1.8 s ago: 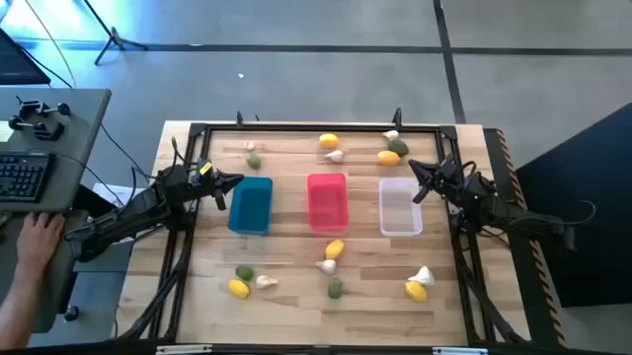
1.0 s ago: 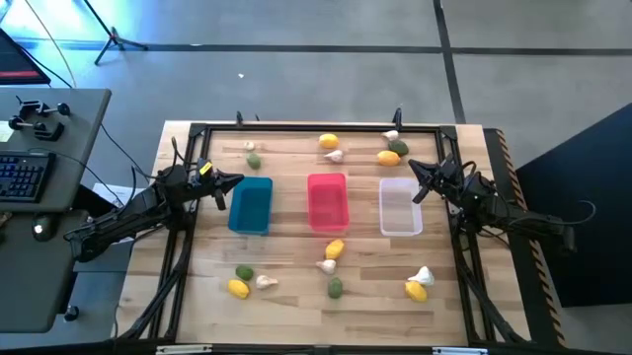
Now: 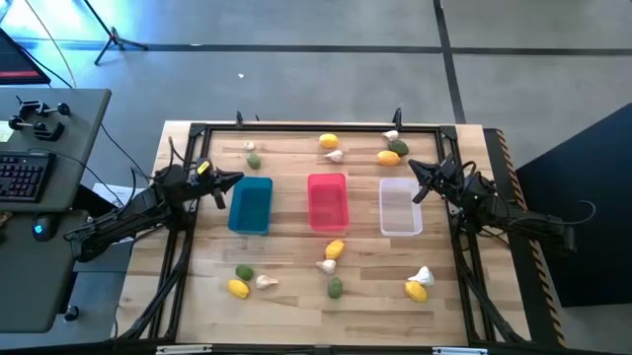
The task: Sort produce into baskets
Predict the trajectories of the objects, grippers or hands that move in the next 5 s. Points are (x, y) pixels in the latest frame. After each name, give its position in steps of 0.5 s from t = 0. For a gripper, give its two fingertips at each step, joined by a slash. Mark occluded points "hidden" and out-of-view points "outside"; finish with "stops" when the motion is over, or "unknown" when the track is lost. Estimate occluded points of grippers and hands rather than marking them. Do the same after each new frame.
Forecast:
robot's left gripper: (244, 174)/(244, 174) (244, 166)/(244, 166) (271, 157)/(271, 157) (302, 137)/(302, 137) (320, 131)/(320, 131) (320, 131)/(321, 135) (321, 132)/(322, 142) (324, 132)/(325, 142) (327, 130)/(328, 141) (326, 134)/(326, 145) (325, 132)/(325, 137)

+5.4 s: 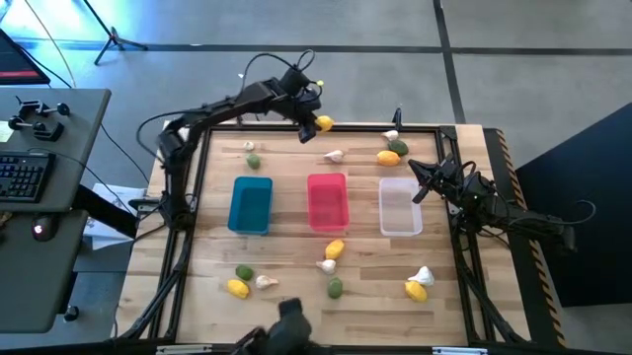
yellow lemon: (323, 123) (289, 160) hidden hidden hidden hidden (251, 198) stops
robot's left gripper: (316, 123)/(318, 128) (279, 164)/(282, 168) (242, 200)/(247, 202) (246, 193)/(251, 194) (246, 193)/(252, 195) (244, 196)/(256, 199) (255, 188)/(265, 192) (283, 185)/(284, 186) (294, 177)/(294, 177) (292, 164)/(292, 164) (290, 159)/(290, 159)
robot's right gripper: (409, 161)/(409, 161) (409, 161)/(409, 161) (409, 161)/(409, 161) (409, 161)/(409, 161) (409, 161)/(409, 161) (409, 161)/(409, 161) (409, 161)/(409, 161) (409, 161)/(409, 161) (414, 156)/(414, 156) (404, 163)/(406, 161) (392, 170)/(401, 161)

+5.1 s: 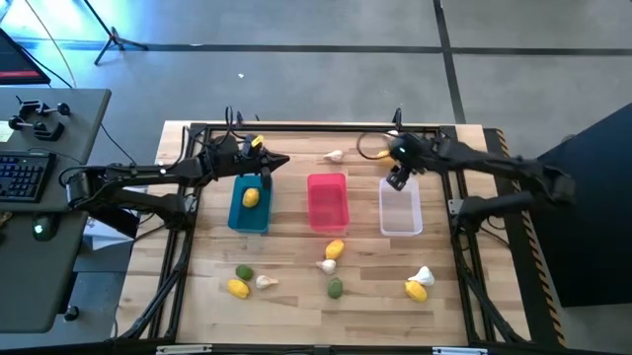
orange-yellow lemon: (388, 158) (388, 158) (388, 158) (387, 158) (384, 156) (363, 161) (329, 174) (297, 176) (274, 174) hidden hidden
robot's left gripper: (290, 159)/(290, 159) (289, 159)/(289, 159) (289, 161)/(289, 161) (289, 161)/(289, 161) (285, 159)/(285, 159) (272, 152)/(272, 152) (256, 141)/(256, 141) (250, 134)/(250, 134) (244, 129)/(244, 129) stops
robot's right gripper: (392, 169)/(401, 159) (386, 167)/(392, 152) (389, 167)/(396, 154) (385, 171)/(393, 158) (385, 169)/(389, 161) (362, 170)/(368, 163) (312, 188)/(319, 185) (290, 185)/(297, 183) (259, 187)/(268, 186) (261, 194)/(270, 194) (258, 193)/(273, 194)

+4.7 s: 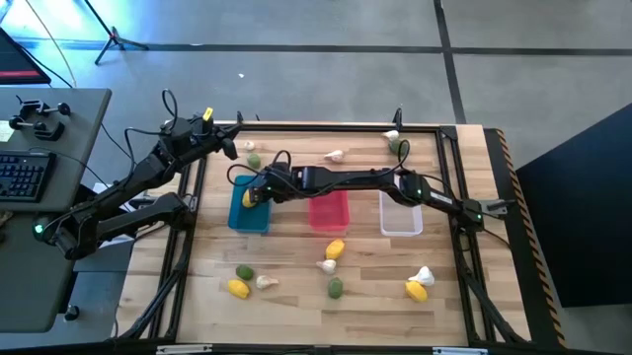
yellow lemon: (335, 248) (335, 248) (335, 248) (335, 248) (335, 248) hidden hidden hidden hidden hidden (250, 204)
robot's left gripper: (241, 126)/(241, 126) (241, 126)/(241, 126) (242, 128)/(242, 128) (244, 130)/(244, 130) (245, 133)/(245, 133) (245, 135)/(245, 135) stops
robot's right gripper: (259, 193)/(272, 193) (259, 194)/(273, 194) (267, 203)/(268, 203) (275, 222)/(275, 222) (318, 242)/(318, 242) (342, 256)/(340, 252) (330, 261)/(320, 248) (341, 261)/(332, 249) (329, 258)/(325, 252) (268, 228)/(269, 220) (244, 202)/(249, 197)

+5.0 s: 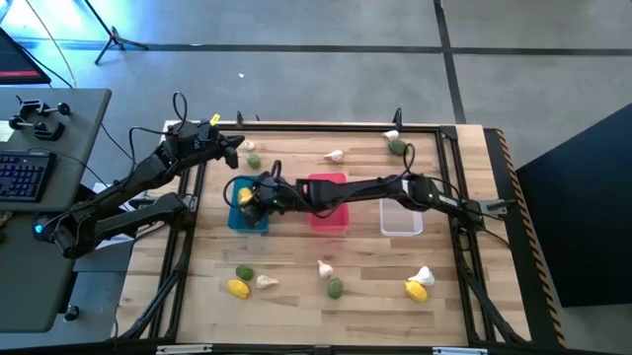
yellow lemon: (250, 204) (253, 208) (255, 213) (252, 219) stops
robot's left gripper: (244, 138)/(244, 138) (244, 138)/(244, 138) (244, 138)/(244, 138) (244, 140)/(244, 140) (247, 143)/(247, 143) (249, 145)/(249, 145) (253, 172)/(253, 172) (257, 212)/(257, 212) (244, 268)/(244, 268) (226, 292)/(225, 296) (231, 288)/(226, 303)
robot's right gripper: (244, 202)/(249, 197) (250, 197)/(256, 195) (253, 199)/(260, 196) (251, 202)/(262, 197) (256, 197)/(256, 196) (292, 211)/(292, 211) (359, 235)/(359, 235) (382, 237)/(382, 237) (390, 235)/(390, 235) stops

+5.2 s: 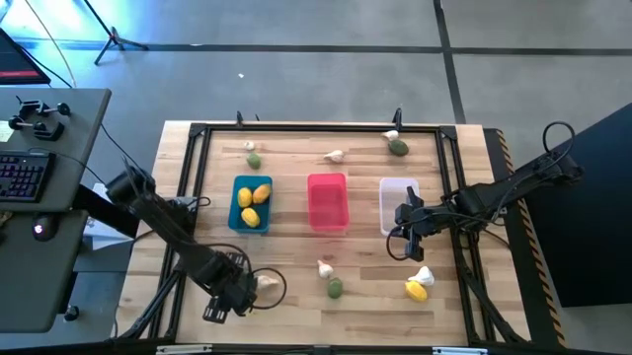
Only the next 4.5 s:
yellow lemon: hidden hidden hidden hidden (248, 242) (258, 213) (260, 210) (262, 214) (263, 215) hidden
robot's left gripper: (233, 285)/(228, 302) (242, 282)/(236, 300) (239, 280)/(233, 296) (236, 287)/(236, 295) (252, 220)/(258, 222) (255, 209)/(262, 209) (255, 207)/(265, 208) (256, 202)/(266, 204) (276, 202)/(277, 203) (285, 219)/(285, 219)
robot's right gripper: (392, 235)/(392, 235) (393, 234)/(393, 234) (393, 234)/(393, 234) (393, 234)/(393, 234) (393, 234)/(393, 234) (393, 234)/(393, 234) (392, 232)/(392, 232) (392, 232)/(392, 232) (394, 239)/(394, 239) (406, 260)/(406, 260)

